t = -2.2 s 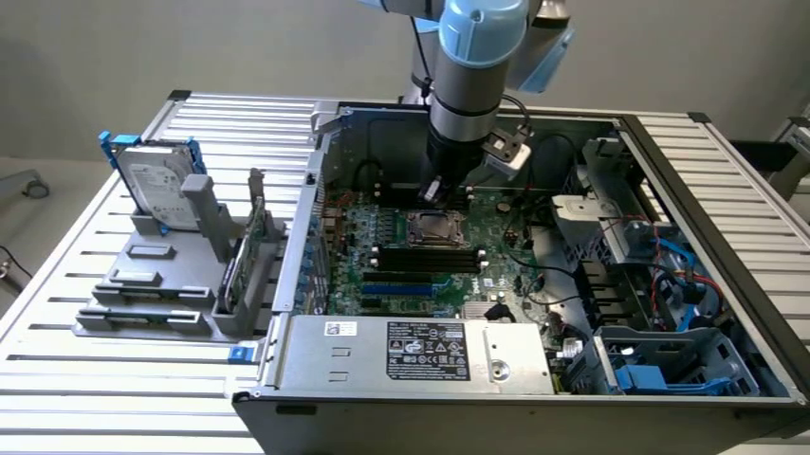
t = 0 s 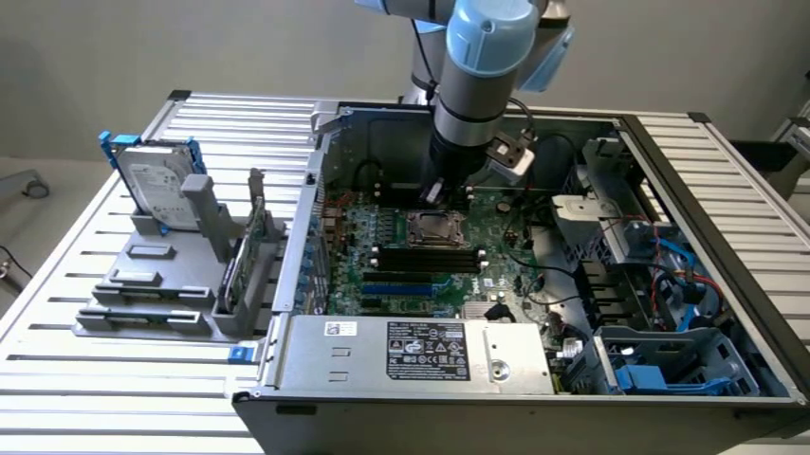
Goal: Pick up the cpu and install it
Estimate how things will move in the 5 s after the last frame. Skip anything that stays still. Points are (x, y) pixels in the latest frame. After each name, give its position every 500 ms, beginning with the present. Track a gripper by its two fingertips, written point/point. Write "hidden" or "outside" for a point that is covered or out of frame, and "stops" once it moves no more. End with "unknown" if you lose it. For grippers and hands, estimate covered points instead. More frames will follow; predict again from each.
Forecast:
gripper: (445, 206)/(445, 206) (445, 207)/(446, 206) (446, 207)/(446, 207) (446, 208)/(446, 207) (446, 208)/(446, 207) (446, 205)/(446, 204) (445, 201)/(445, 201) (440, 202)/(440, 201) (431, 201)/(432, 201) (420, 201)/(420, 200) (413, 200)/(413, 200)

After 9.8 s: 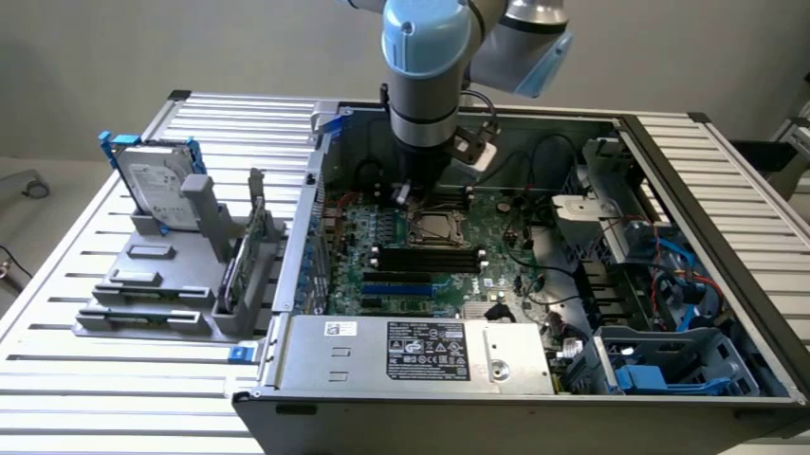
gripper: (423, 204)/(423, 204) (424, 205)/(425, 205) (426, 205)/(426, 205) (428, 206)/(428, 205) (430, 206)/(430, 206) (431, 206)/(432, 206) (434, 206)/(434, 206) (436, 207)/(436, 206) (438, 207)/(438, 207) stops

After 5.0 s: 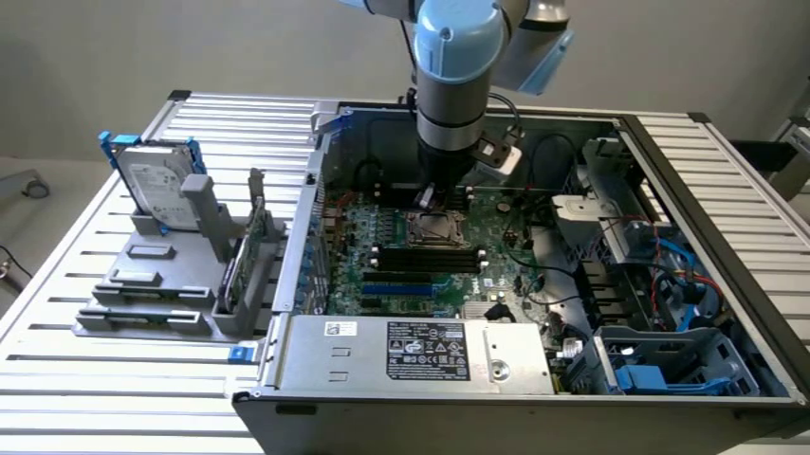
gripper: (443, 208)/(443, 207) (444, 208)/(444, 208) (444, 206)/(444, 205) (444, 204)/(444, 204) (443, 206)/(444, 206) (444, 208)/(444, 208) (444, 214)/(445, 213) (444, 219)/(444, 219) (439, 222)/(439, 222) (430, 222)/(431, 222) (427, 220)/(427, 220)

